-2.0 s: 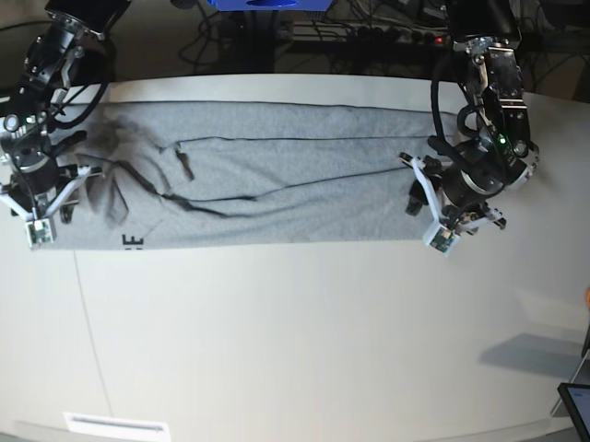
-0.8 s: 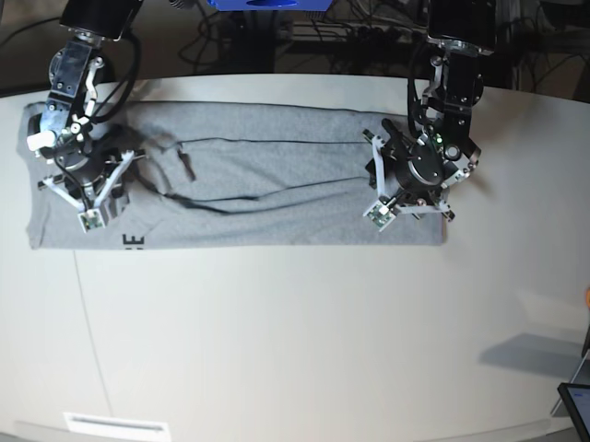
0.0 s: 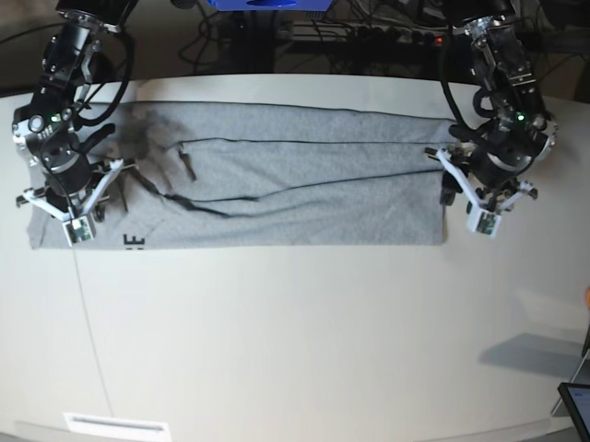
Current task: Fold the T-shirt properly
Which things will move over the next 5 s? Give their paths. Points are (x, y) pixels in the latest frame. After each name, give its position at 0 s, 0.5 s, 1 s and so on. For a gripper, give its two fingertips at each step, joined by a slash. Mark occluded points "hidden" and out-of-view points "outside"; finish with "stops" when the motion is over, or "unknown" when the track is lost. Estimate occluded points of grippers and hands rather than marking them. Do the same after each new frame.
grey T-shirt: (236, 177) (236, 177) (236, 177) (236, 177) (236, 176) (236, 176) (237, 176) (236, 177) (229, 178) (210, 178) (188, 177)
robot's left gripper: (463, 200)/(441, 192) (504, 154)/(483, 158) (481, 146)/(461, 148) (441, 173)/(424, 174) (430, 176)/(417, 177) (424, 169)/(421, 169) (430, 172)/(427, 172) (433, 177)/(429, 177) (410, 190)/(406, 188) (344, 186)/(340, 184) (281, 183)/(277, 181)
robot's right gripper: (95, 219)/(85, 221) (94, 211)/(84, 213) (94, 206)/(84, 209) (94, 207)/(84, 210) (89, 208)/(79, 211) (115, 210)/(105, 213) (122, 185)/(121, 185) (124, 186)/(124, 186) stops

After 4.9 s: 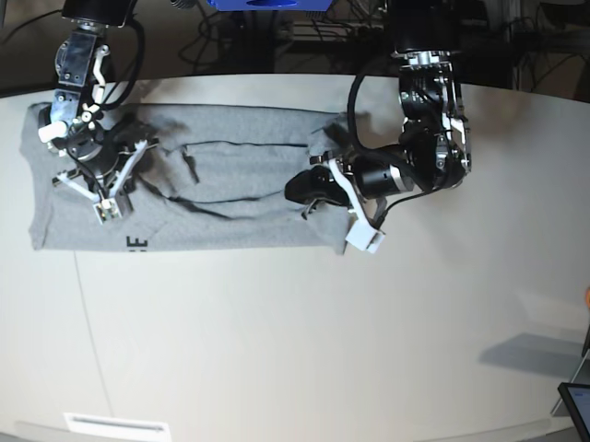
grey T-shirt: (190, 177) (181, 177) (178, 177) stops
robot's left gripper: (290, 188)/(286, 186) (247, 176)/(243, 173) (241, 182)/(237, 180) (222, 189)/(212, 182) (200, 219)/(184, 196) (254, 212)/(254, 212) (255, 196)/(255, 195) (225, 207)/(225, 207) (236, 225)/(235, 225) (250, 211)/(250, 211) (237, 210)/(237, 210)

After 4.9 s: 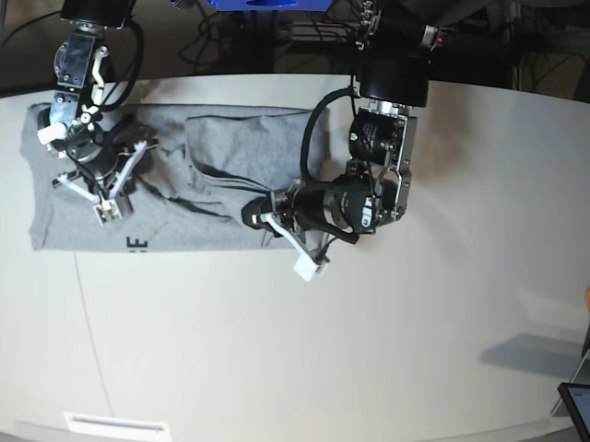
grey T-shirt: (176, 178) (176, 178) (176, 178) (176, 178) (176, 178) (176, 178) (176, 178) (176, 178) (171, 181) (166, 185) (167, 187)
robot's left gripper: (242, 211)/(242, 211) (223, 214)/(223, 214) (232, 234)/(232, 234) (248, 207)/(248, 208) (264, 220)/(264, 220) (282, 205)/(282, 205) (265, 211)/(265, 211) (234, 215)/(234, 216) (223, 228)/(223, 228) (215, 230)/(215, 230) (207, 261)/(207, 261)

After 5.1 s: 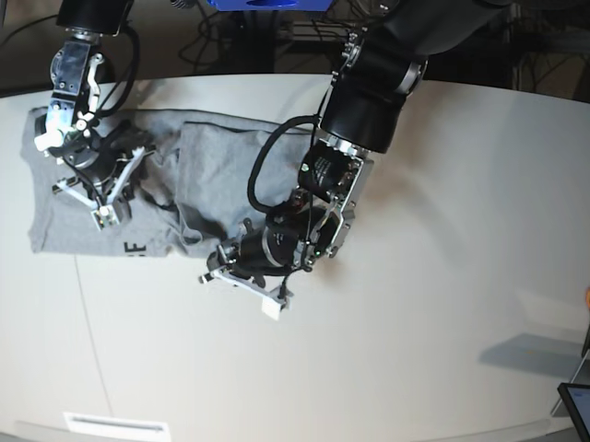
grey T-shirt: (168, 187) (168, 187) (168, 187) (170, 186) (177, 183) stops
robot's left gripper: (204, 265)/(204, 265) (171, 279)/(171, 279) (242, 228)/(242, 228) (261, 196)/(261, 196) (291, 193)/(291, 193) (293, 228)/(293, 228) (440, 238)/(440, 238) (458, 215)/(458, 215) (459, 210)/(459, 210) (459, 210)/(459, 210) (402, 214)/(402, 214)
robot's right gripper: (125, 191)/(125, 191) (124, 191)/(123, 191) (123, 191)/(123, 191) (123, 191)/(123, 191) (111, 182)/(111, 183) (105, 202)/(104, 202) (170, 205)/(158, 215) (222, 211)/(221, 212) (220, 232)/(220, 232) (221, 230)/(221, 230) (145, 266)/(144, 267)

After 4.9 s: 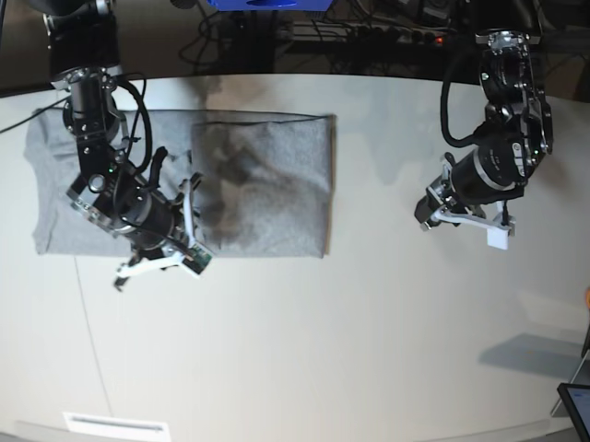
robot's left gripper: (411, 215)/(411, 215) (397, 195)/(397, 195) (387, 179)/(387, 179) (389, 179)/(389, 179) (386, 179)/(386, 179) (379, 180)/(378, 180) (378, 180)/(378, 181) (378, 180)/(378, 181) (378, 181)/(378, 181) (344, 178)/(344, 178) (344, 178)/(344, 178)
robot's right gripper: (186, 264)/(185, 264) (23, 229)/(23, 229) (19, 185)/(4, 186) (39, 189)/(11, 180) (28, 186)/(7, 174) (32, 187)/(19, 170) (41, 181)/(27, 165) (64, 178)/(51, 166) (83, 188)/(69, 177) (84, 182)/(75, 175) (82, 173)/(81, 172)

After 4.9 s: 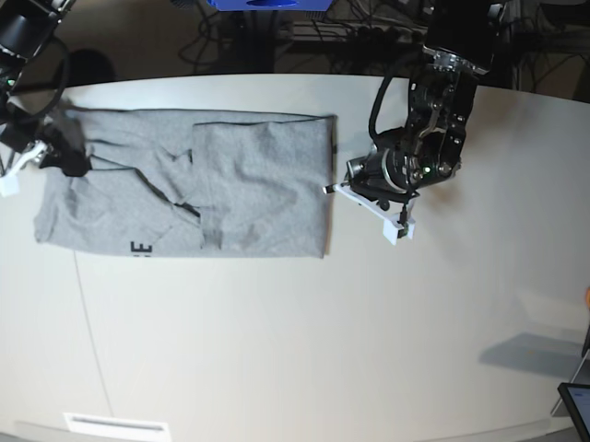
grey T-shirt: (187, 183) (186, 186) (187, 188) (193, 188) (198, 189) (204, 189) (212, 189) (221, 189) (225, 190) stops
robot's left gripper: (344, 179)/(344, 179) (340, 179)/(339, 179) (312, 178)/(312, 179) (312, 178)/(312, 178) (285, 178)/(285, 178) (289, 179)/(289, 179) (303, 188)/(302, 188) (302, 187)/(302, 187) (302, 190)/(302, 190) (301, 190)/(301, 190) (330, 200)/(330, 200)
robot's right gripper: (82, 173)/(81, 172) (75, 187)/(73, 187) (71, 191)/(70, 190) (74, 198)/(73, 197) (94, 205)/(92, 204) (123, 204)/(121, 203) (149, 201)/(147, 202) (172, 200)/(170, 200) (179, 201)/(177, 201) (213, 192)/(210, 192) (212, 194)/(209, 195)

